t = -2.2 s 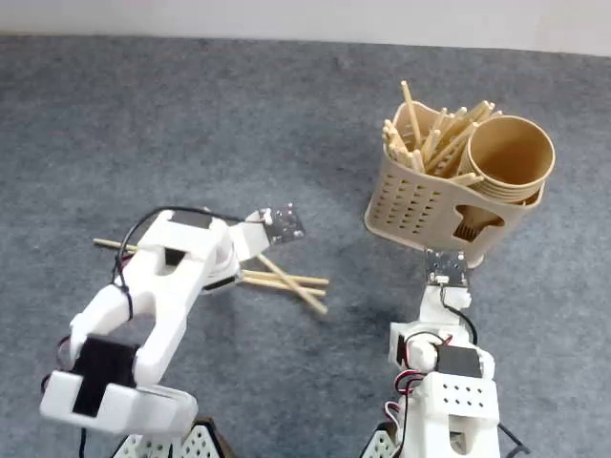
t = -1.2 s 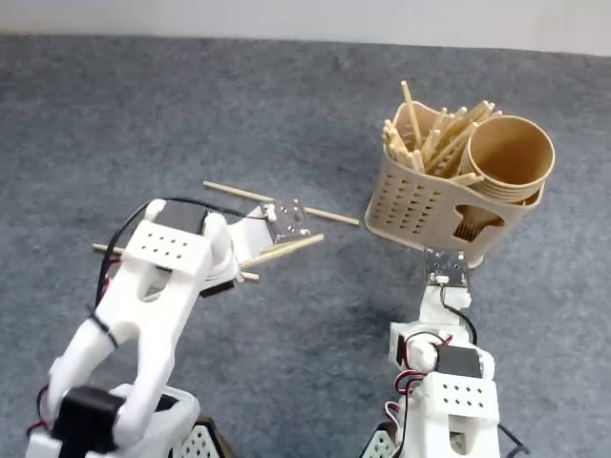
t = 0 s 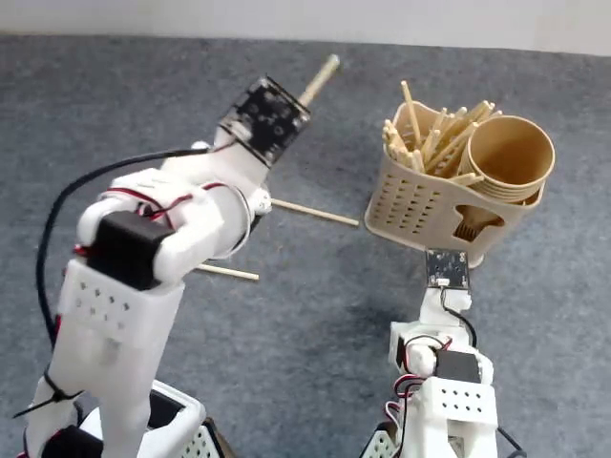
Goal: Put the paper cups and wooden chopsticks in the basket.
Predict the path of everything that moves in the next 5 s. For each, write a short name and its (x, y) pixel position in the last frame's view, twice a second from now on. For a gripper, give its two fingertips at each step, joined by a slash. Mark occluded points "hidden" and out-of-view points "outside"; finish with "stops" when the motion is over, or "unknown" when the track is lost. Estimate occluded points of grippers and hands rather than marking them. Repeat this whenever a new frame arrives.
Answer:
wooden chopstick: (266, 153) (325, 116) (384, 80) (430, 71) (447, 96) (432, 137) (422, 155) (421, 158) stops
left gripper: (250, 168)/(260, 174) (315, 119)/(329, 124) (381, 69)/(398, 73) (426, 62)/(443, 66) (442, 91)/(462, 100) (418, 102)/(449, 111) (364, 83)/(396, 86) (383, 99)/(405, 102) (390, 124)/(403, 128) (270, 145)/(287, 151) (205, 196)/(227, 206)

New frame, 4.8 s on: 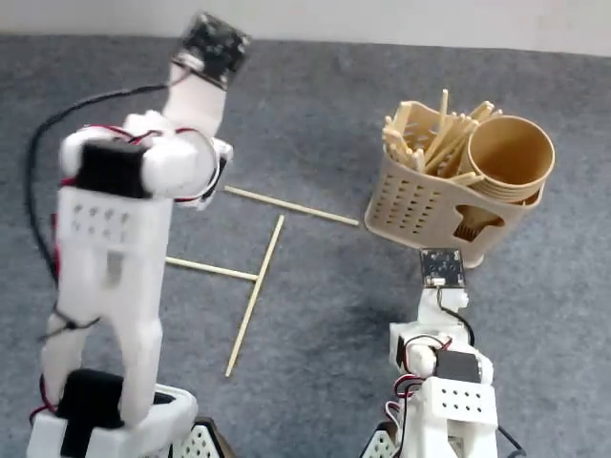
wooden chopstick: (255, 295) (255, 295) (255, 295) hidden hidden hidden (325, 81) (387, 38) (425, 53) (415, 142) (407, 151)
wooden chopstick: (176, 261) (176, 261) (176, 261) (166, 259) (156, 256) (150, 255) stops
left gripper: (199, 157)/(218, 164) (217, 227)/(244, 235) (239, 254)/(274, 254) (241, 239)/(266, 241) (243, 224)/(258, 227) (265, 172)/(275, 176) (315, 64)/(331, 67) (377, 9)/(392, 10) (422, 25)/(440, 27) (365, 49)/(403, 59) (258, 74)/(307, 88)

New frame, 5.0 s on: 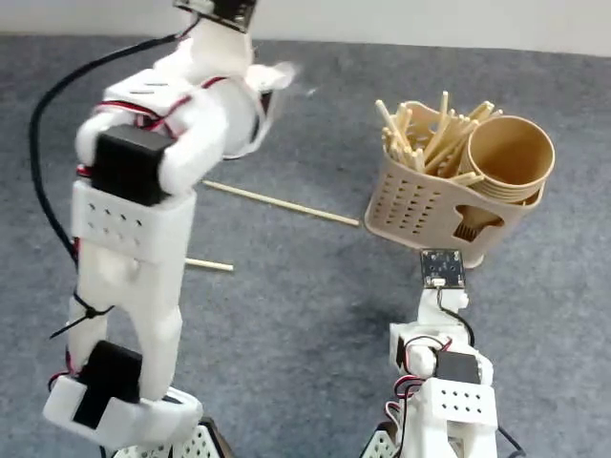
wooden chopstick: (281, 203) (281, 203) (281, 203) (271, 212) (262, 221) (235, 223) (227, 177) (287, 86) (417, 27) (482, 22) (470, 81)
left gripper: (258, 74)/(307, 88) (196, 166)/(235, 172) (221, 193)/(260, 185) (229, 194)/(256, 187) (236, 195)/(252, 189) (219, 198)/(228, 194) (211, 145)/(221, 142) (271, 40)/(282, 38) (415, 0)/(430, 0) (491, 0)/(506, 0) (482, 26)/(504, 33)

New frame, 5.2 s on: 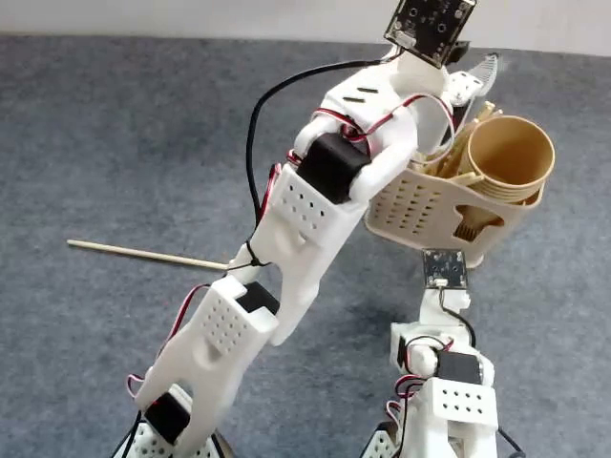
wooden chopstick: (456, 119) (449, 136) (442, 152) stops
wooden chopstick: (150, 255) (150, 255) (150, 255) (150, 255) (150, 255) (150, 255) (150, 255) (144, 258) (143, 253) (163, 251) (163, 164)
left gripper: (468, 44)/(496, 54) (333, 30)/(360, 40) (199, 16)/(223, 26) (103, 92)/(139, 88) (84, 208)/(130, 181) (95, 261)/(135, 221) (115, 269)/(146, 235) (124, 260)/(141, 244) (128, 245)/(136, 239) (146, 231)/(155, 227) (162, 166)/(172, 158)

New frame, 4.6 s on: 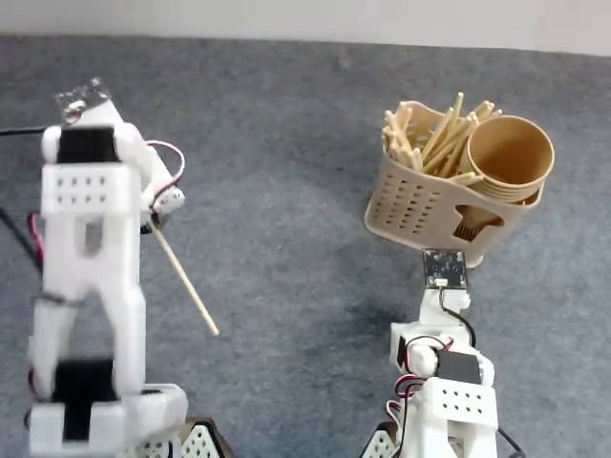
wooden chopstick: (168, 251) (177, 157) (244, 125) (311, 101) (377, 77) (417, 75) (416, 108) (415, 141) (414, 160) stops
left gripper: (150, 229)/(159, 224) (174, 158)/(183, 150) (235, 118)/(244, 109) (303, 86)/(314, 82) (371, 55)/(385, 55) (412, 51)/(427, 53) (412, 88)/(428, 89) (412, 125)/(428, 126) (401, 159)/(417, 161) (341, 177)/(356, 179) (262, 190)/(278, 191)

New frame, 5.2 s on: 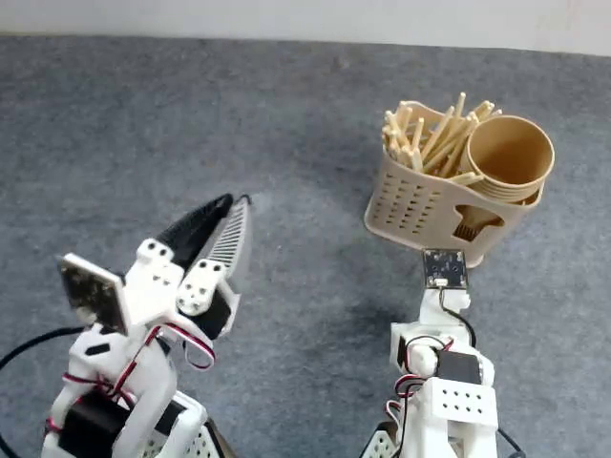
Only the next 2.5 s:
left gripper: (231, 196)/(248, 197) (198, 215)/(212, 216) (169, 240)/(181, 241) (160, 293)/(172, 293) (142, 320)/(154, 318) (145, 322)/(156, 322)

